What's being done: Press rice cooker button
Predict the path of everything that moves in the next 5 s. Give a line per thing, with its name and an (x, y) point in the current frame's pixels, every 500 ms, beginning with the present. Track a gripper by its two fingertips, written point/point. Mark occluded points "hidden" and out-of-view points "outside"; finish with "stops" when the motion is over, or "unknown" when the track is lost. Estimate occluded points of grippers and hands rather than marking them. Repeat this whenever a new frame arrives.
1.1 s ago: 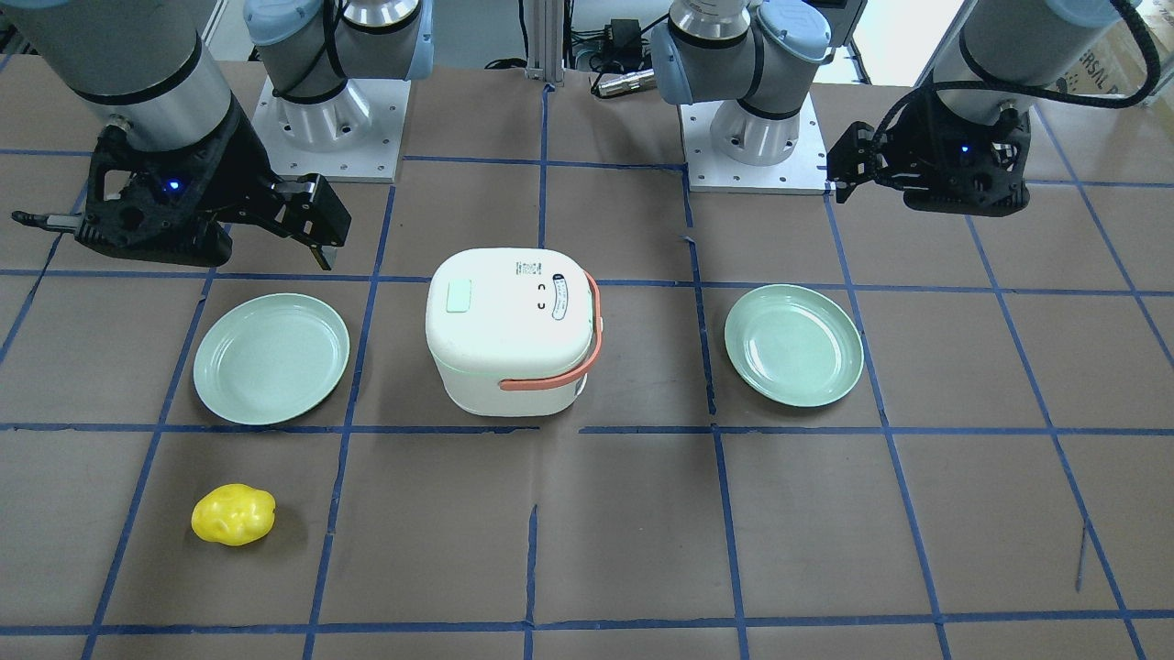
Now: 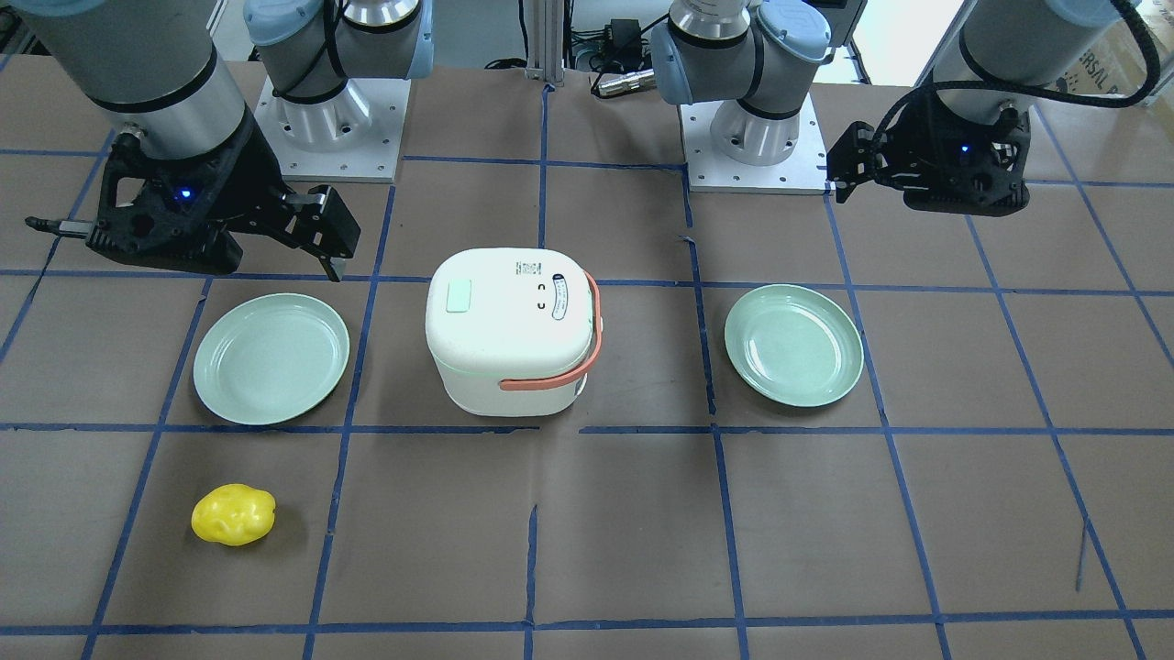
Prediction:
robot's right gripper: (336, 274)/(242, 262) (417, 274)/(325, 264) (465, 266)/(377, 260) (473, 285)/(433, 284) (457, 288)/(457, 288) (456, 290)/(456, 290) (455, 290)/(455, 290) stops

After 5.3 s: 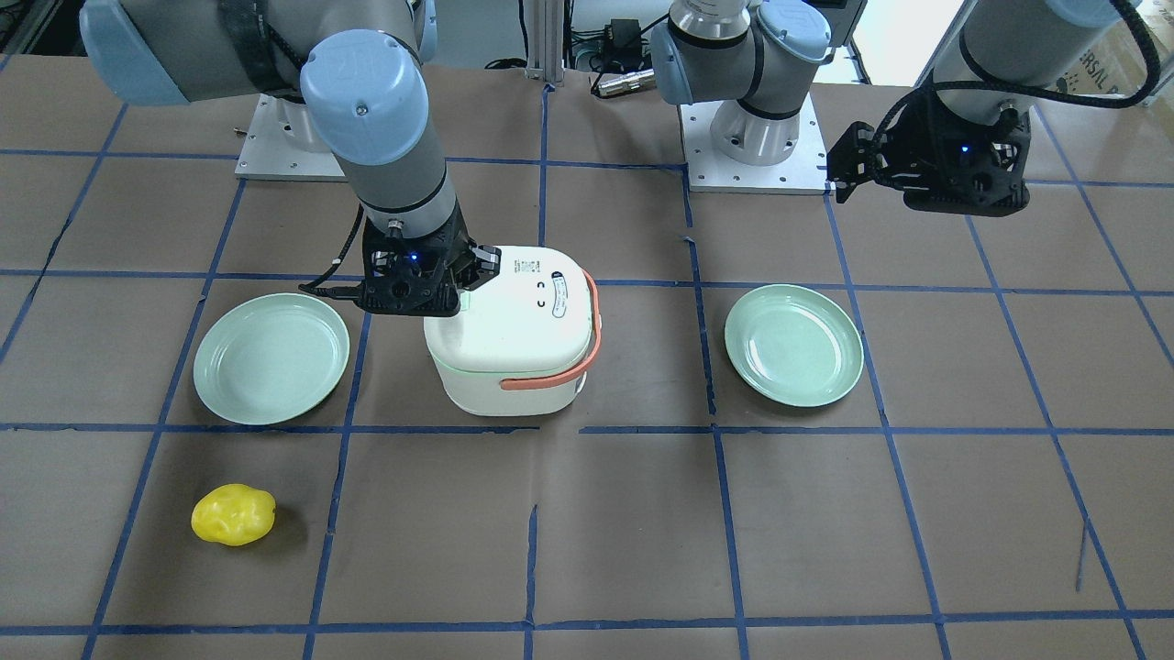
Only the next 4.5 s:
robot's right gripper: (451, 299)/(450, 299) (430, 298)/(391, 294) (369, 297)/(272, 288) (353, 297)/(254, 290) stops

